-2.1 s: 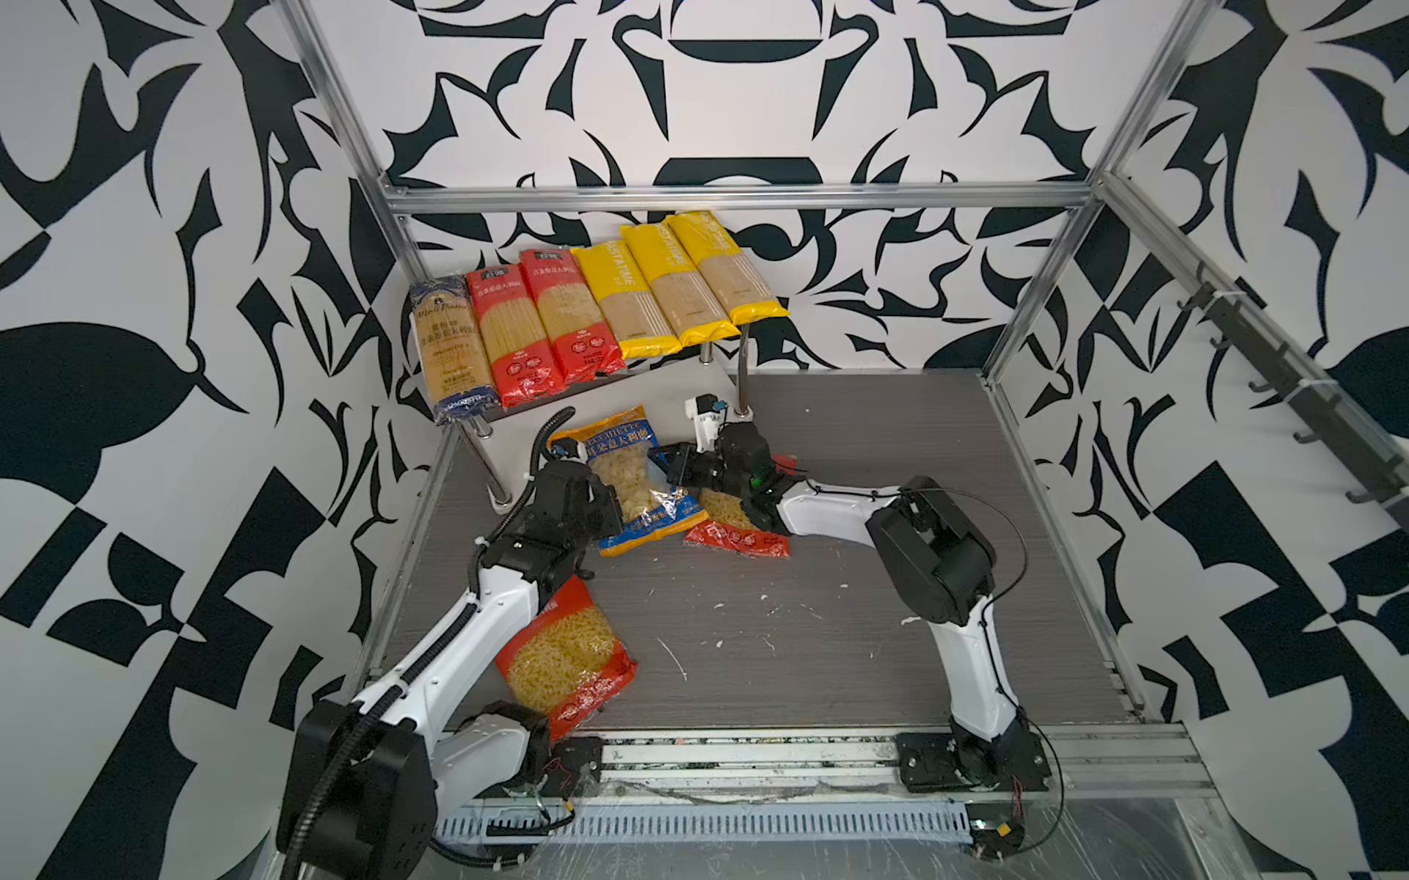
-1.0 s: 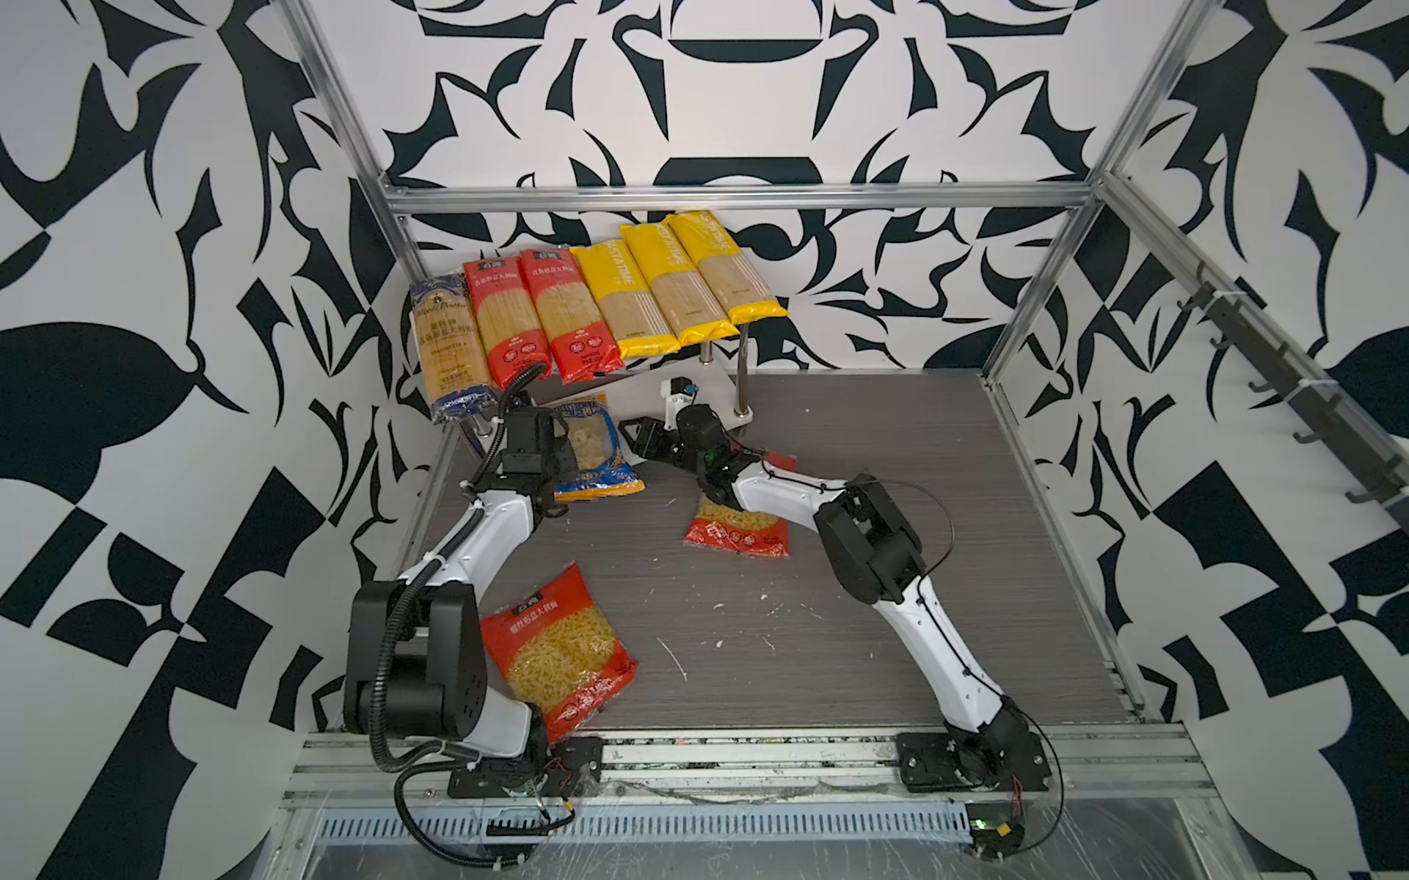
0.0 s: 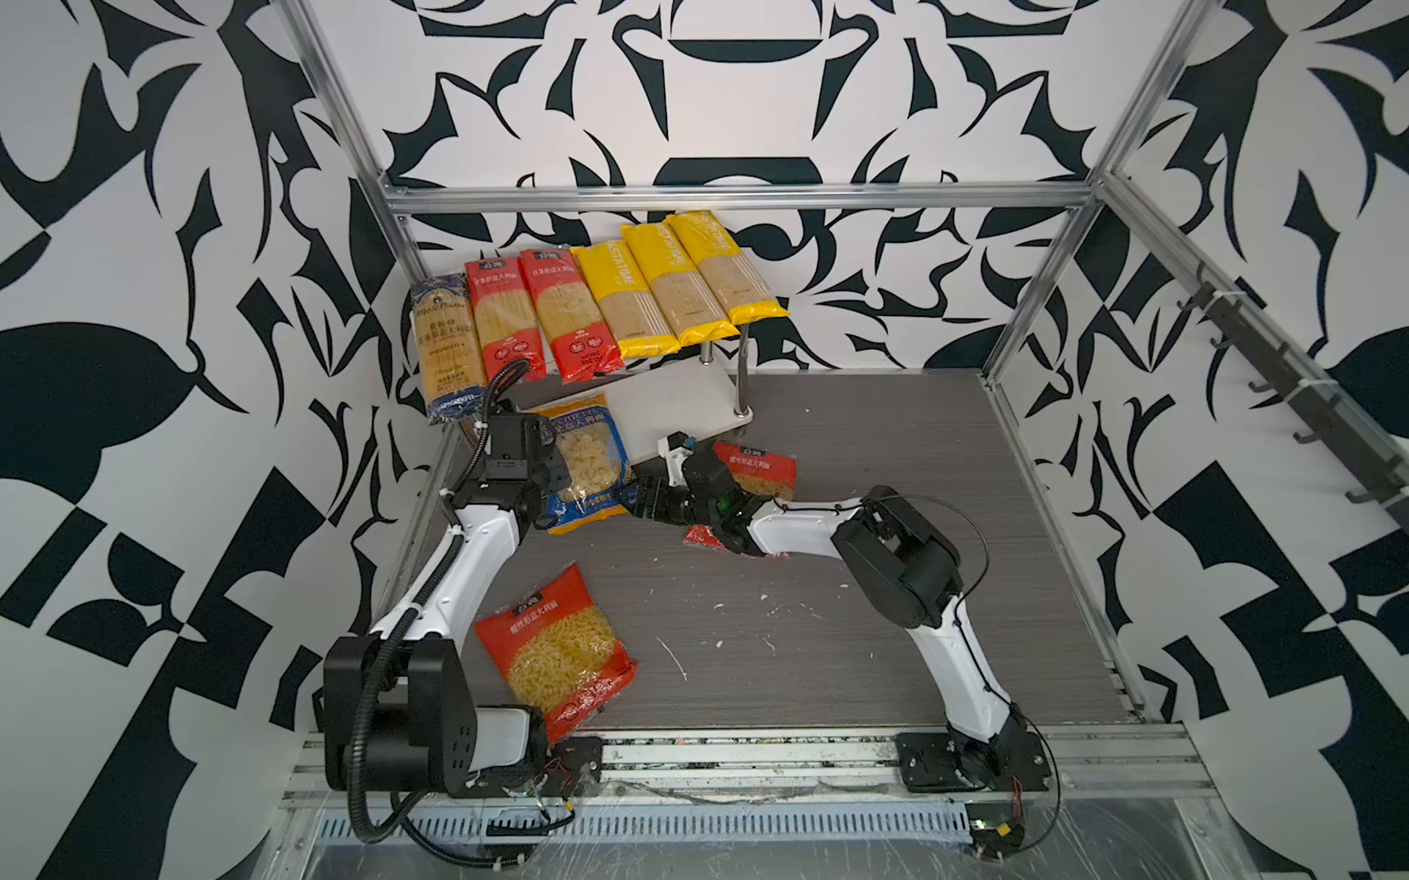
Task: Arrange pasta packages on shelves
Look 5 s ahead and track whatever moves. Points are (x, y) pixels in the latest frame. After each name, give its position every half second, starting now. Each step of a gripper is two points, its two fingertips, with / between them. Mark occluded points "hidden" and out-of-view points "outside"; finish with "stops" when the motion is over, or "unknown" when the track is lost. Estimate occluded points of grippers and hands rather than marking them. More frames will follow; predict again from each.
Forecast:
blue and orange pasta bag: (579, 460) (577, 462) (575, 460) (564, 455) (542, 436) (549, 443) (552, 446) (551, 445) (551, 445) (565, 438) (569, 433)
left gripper: (559, 477)/(550, 464) (568, 505)/(554, 483) (575, 526)/(561, 508) (568, 515)/(553, 497) (564, 508)/(544, 482) (564, 508)/(544, 482) (565, 507)/(546, 482) (567, 506)/(549, 482) (570, 504)/(552, 482) (577, 494)/(559, 474) (572, 484)/(555, 466)
right gripper: (616, 499)/(616, 488) (624, 492)/(629, 472) (616, 508)/(627, 473) (612, 491)/(616, 475) (597, 447)/(601, 433) (605, 472)/(609, 460) (606, 483)/(611, 471) (603, 484)/(608, 472) (599, 486)/(606, 473) (610, 486)/(616, 473) (612, 482)/(616, 469)

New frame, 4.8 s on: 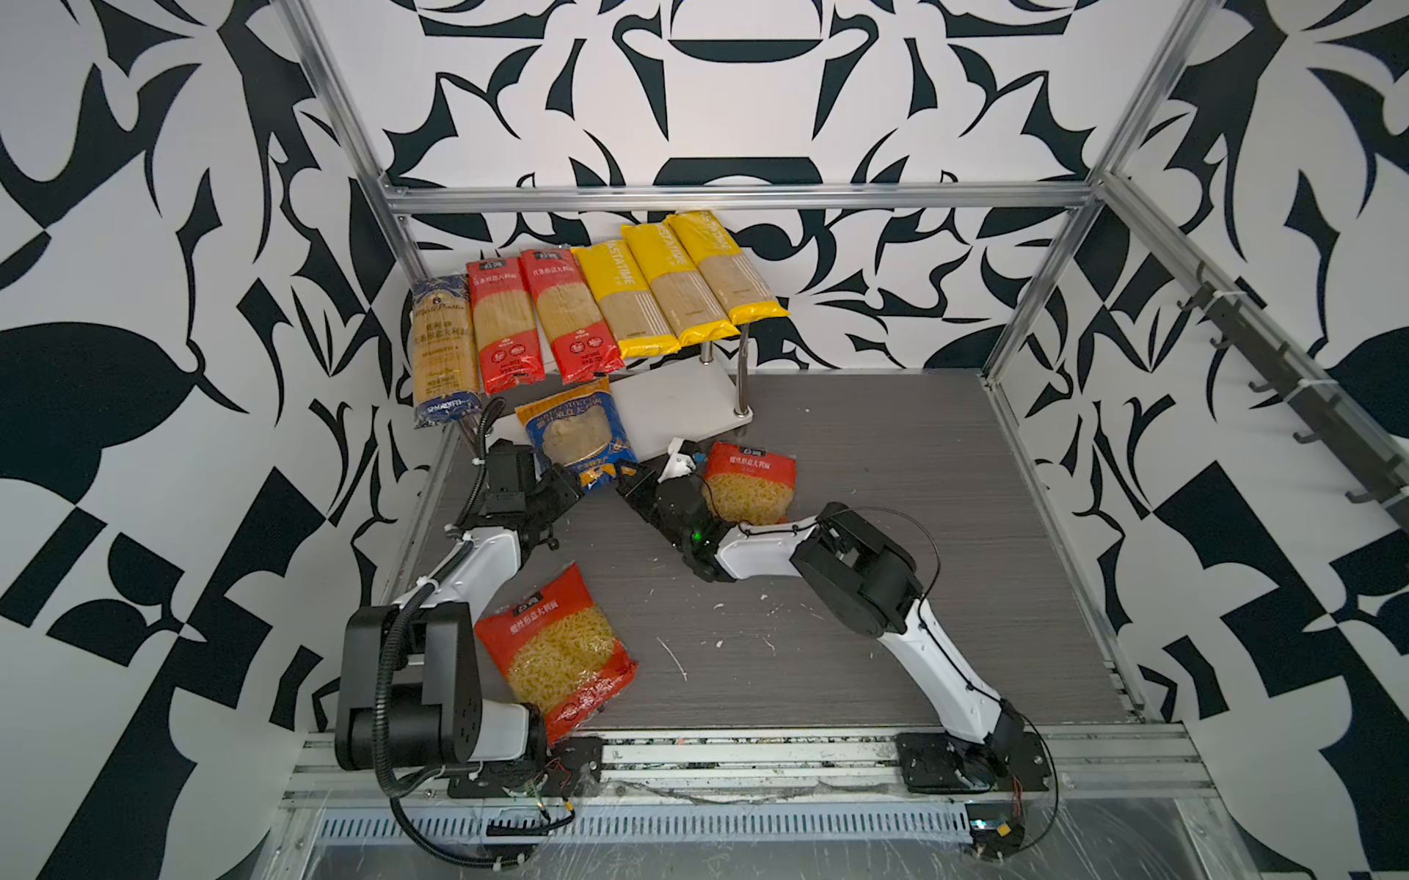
left gripper: (581, 486)/(564, 469) (559, 482)/(542, 462) (563, 486)/(545, 464) (566, 486)/(547, 464) (573, 486)/(554, 463) (607, 505)/(594, 480) (664, 535)/(659, 509) (715, 541)/(709, 517) (722, 528)/(713, 506) (733, 550)/(724, 530) (736, 551)/(727, 532)
right gripper: (619, 486)/(623, 473) (601, 475)/(605, 462) (588, 481)/(594, 468) (585, 478)/(591, 465) (595, 478)/(602, 466) (638, 494)/(648, 482) (715, 517)/(727, 502) (773, 528)/(782, 508) (764, 528)/(773, 508) (771, 539)/(775, 519) (771, 537)/(778, 519)

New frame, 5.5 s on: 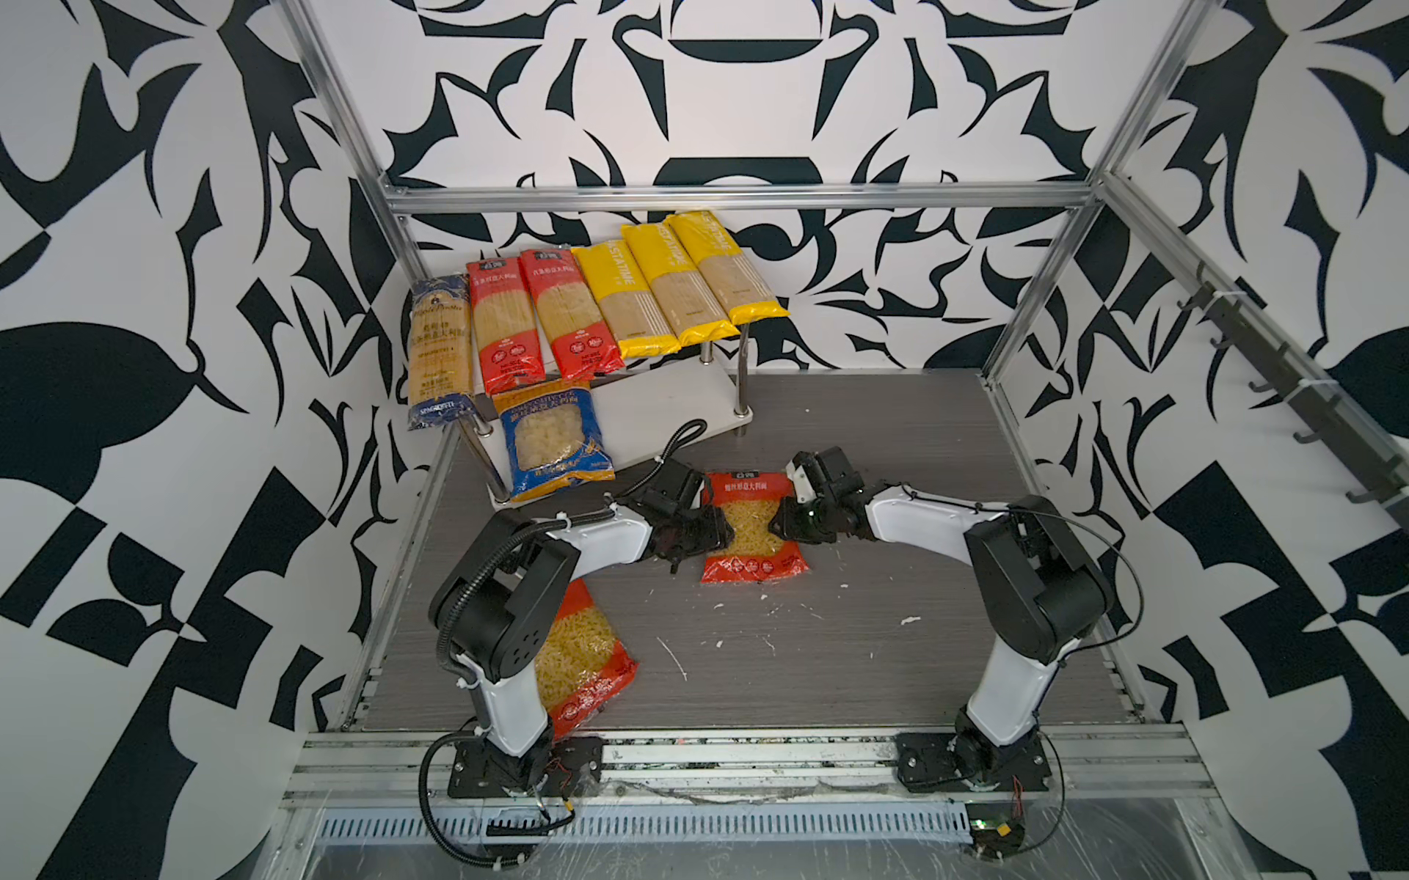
red macaroni bag: (751, 526) (736, 519) (713, 503) (674, 468) (641, 440) (632, 428) (635, 422) (646, 381) (654, 390) stops
left gripper: (733, 537)/(724, 519) (717, 530)/(710, 511) (696, 518)/(691, 498) (666, 490)/(658, 470) (645, 459)/(636, 439) (639, 442)/(630, 422) (636, 435)/(627, 415) (636, 425)/(627, 406) (630, 438)/(621, 416) (631, 440)/(623, 420) (635, 450)/(626, 429)
right gripper: (768, 528)/(777, 513) (753, 519)/(762, 505) (728, 503)/(737, 492) (689, 468)/(696, 457) (657, 438)/(662, 427) (650, 423)/(655, 412) (652, 416)/(656, 405) (659, 390)/(663, 371) (671, 398)/(672, 387) stops

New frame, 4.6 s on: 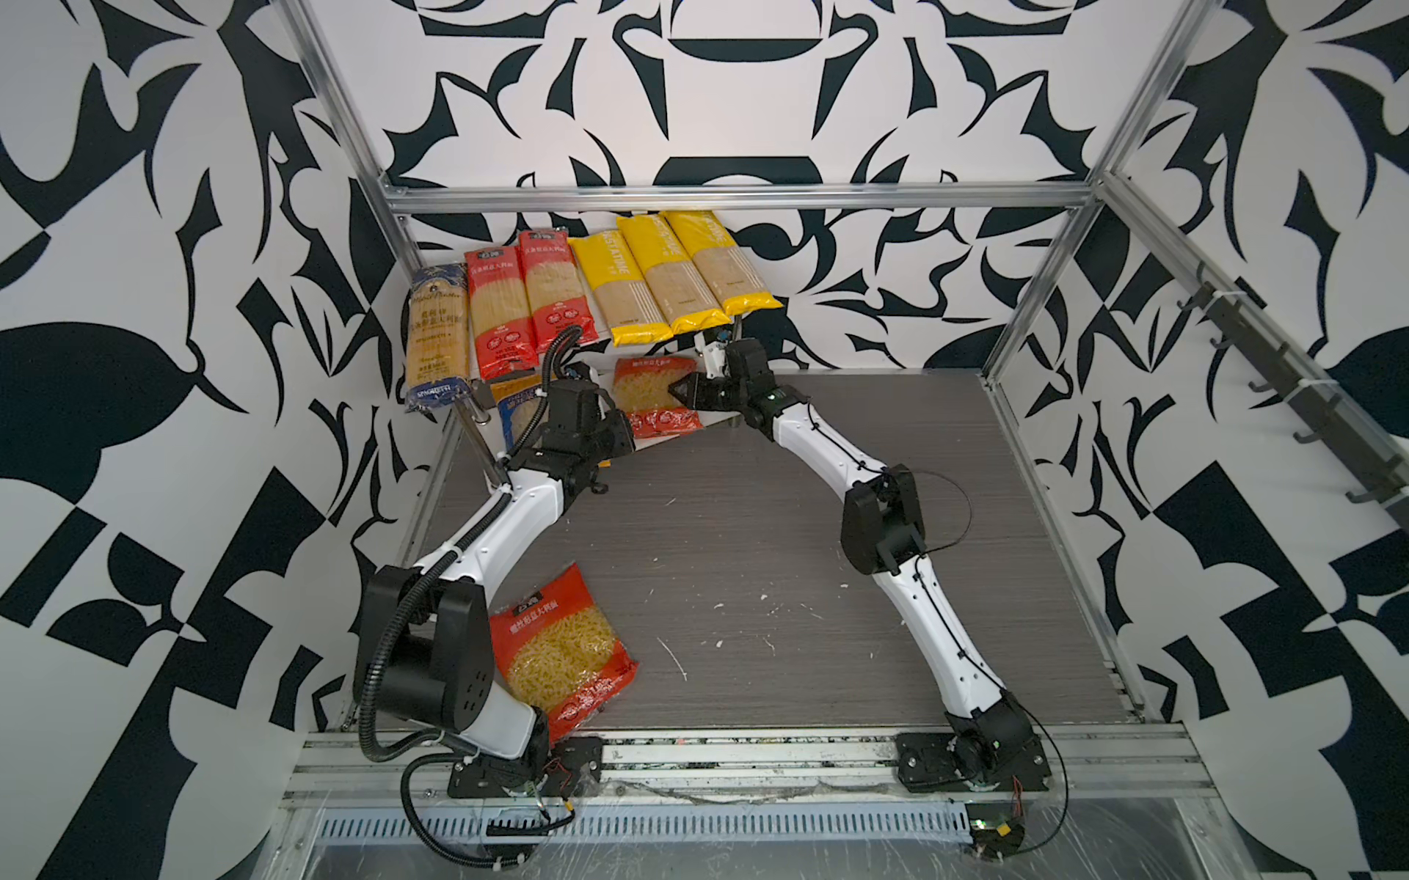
right gripper: (669, 394)/(674, 383) (660, 399)/(667, 389) (648, 405)/(654, 396) (646, 409)/(653, 399) (660, 430)/(665, 419) (665, 451)/(670, 440) (647, 450)/(654, 439) (647, 436)/(654, 423) stops

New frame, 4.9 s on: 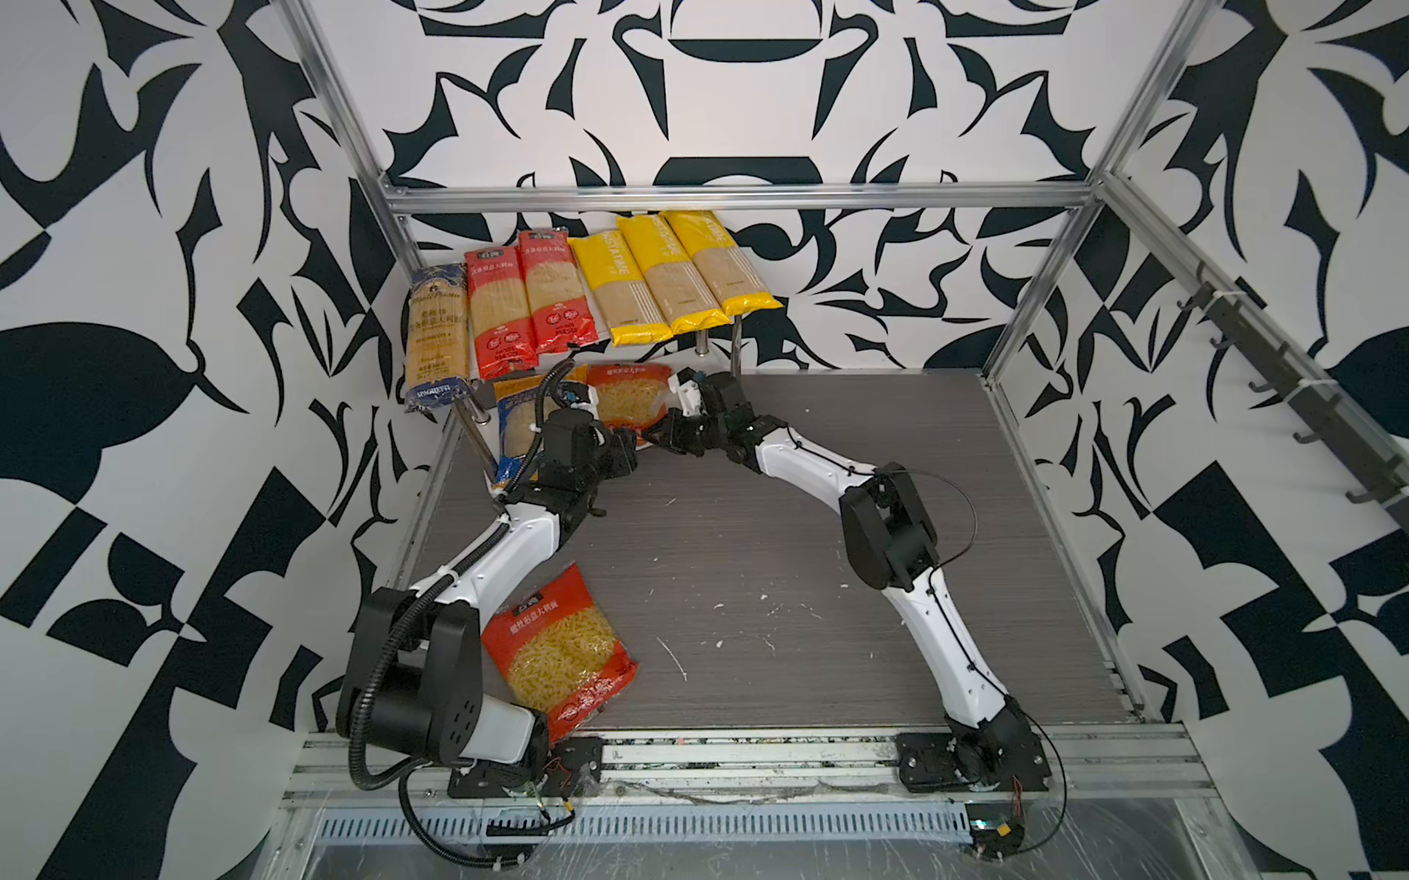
red fusilli bag: (559, 653) (559, 653) (559, 653) (559, 653) (559, 653) (559, 653) (590, 630) (665, 573) (720, 530) stops
left gripper: (636, 460)/(630, 438) (636, 460)/(630, 438) (636, 462)/(630, 440) (627, 475)/(621, 453) (608, 505)/(601, 482) (590, 521)/(581, 495) (597, 519)/(589, 492) (629, 525)/(623, 498) (673, 541)/(667, 516) (698, 553)/(689, 532) (702, 554)/(693, 535)
right gripper: (645, 438)/(652, 427) (667, 431)/(674, 422) (641, 438)/(647, 427) (635, 482)/(644, 469) (608, 565)/(616, 548) (577, 609)/(583, 590) (610, 584)/(616, 571) (688, 533)/(695, 522) (748, 508)/(755, 494) (748, 525)/(755, 508) (740, 528)/(748, 514)

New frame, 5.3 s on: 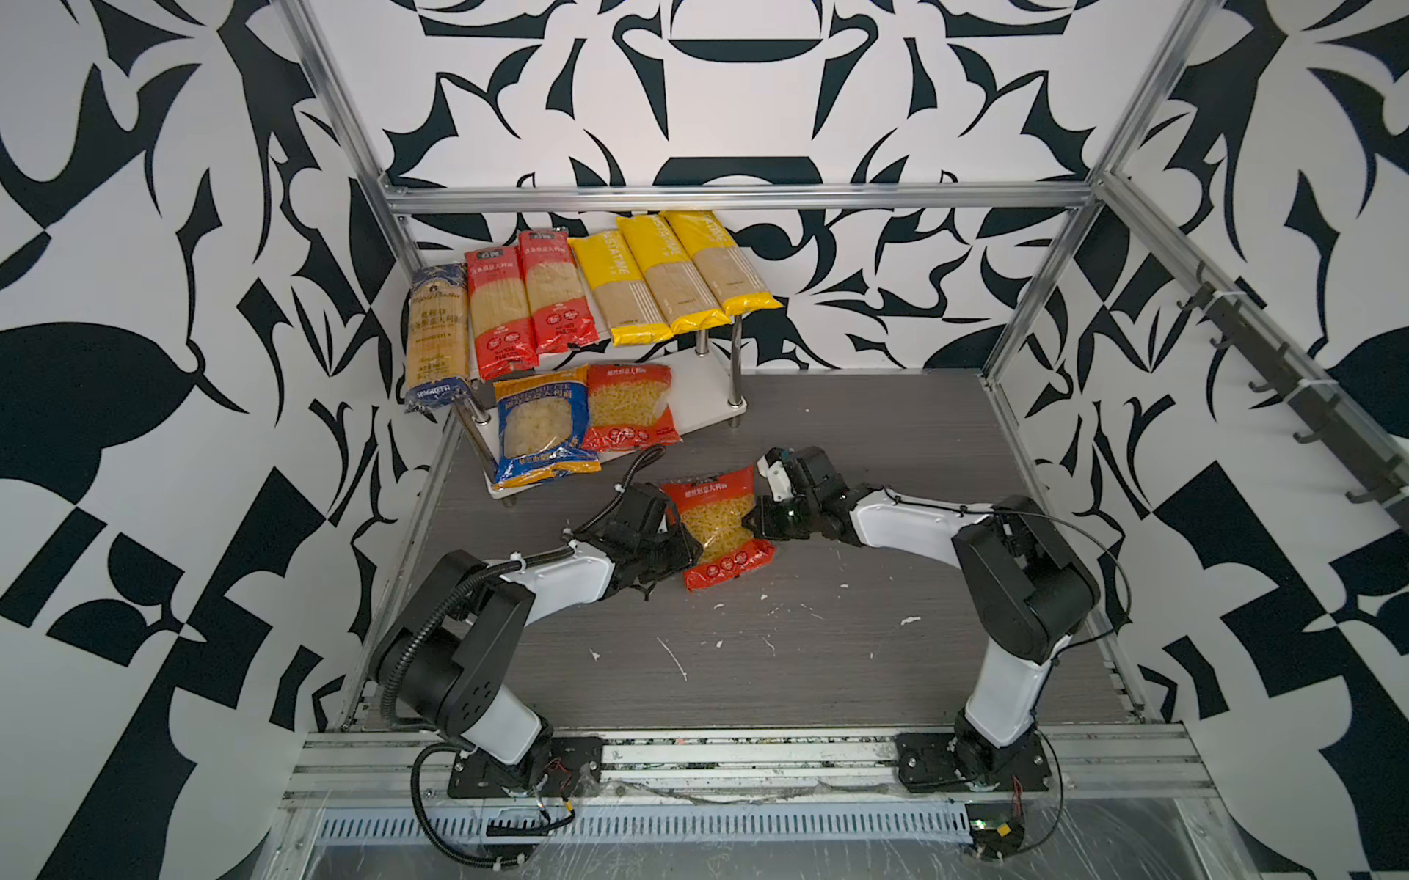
red fusilli bag: (718, 526) (720, 522) (718, 498) (707, 456) (693, 411) (689, 393) stops
left gripper: (700, 552)/(691, 535) (701, 545)/(693, 530) (695, 530)/(689, 515) (688, 495)/(683, 479) (683, 447)/(676, 430) (687, 423)/(680, 407) (686, 410)/(680, 394) (683, 413)/(676, 398) (684, 416)/(678, 400) (689, 418)/(682, 402) (691, 444)/(686, 425)
right gripper: (742, 524)/(748, 513) (742, 512)/(748, 504) (738, 488)/(745, 479) (726, 451)/(733, 443) (711, 410)/(717, 401) (706, 401)/(712, 389) (697, 405)/(703, 389) (687, 403)/(694, 389) (685, 409)/(691, 394) (697, 419)/(702, 404) (703, 451)/(706, 434)

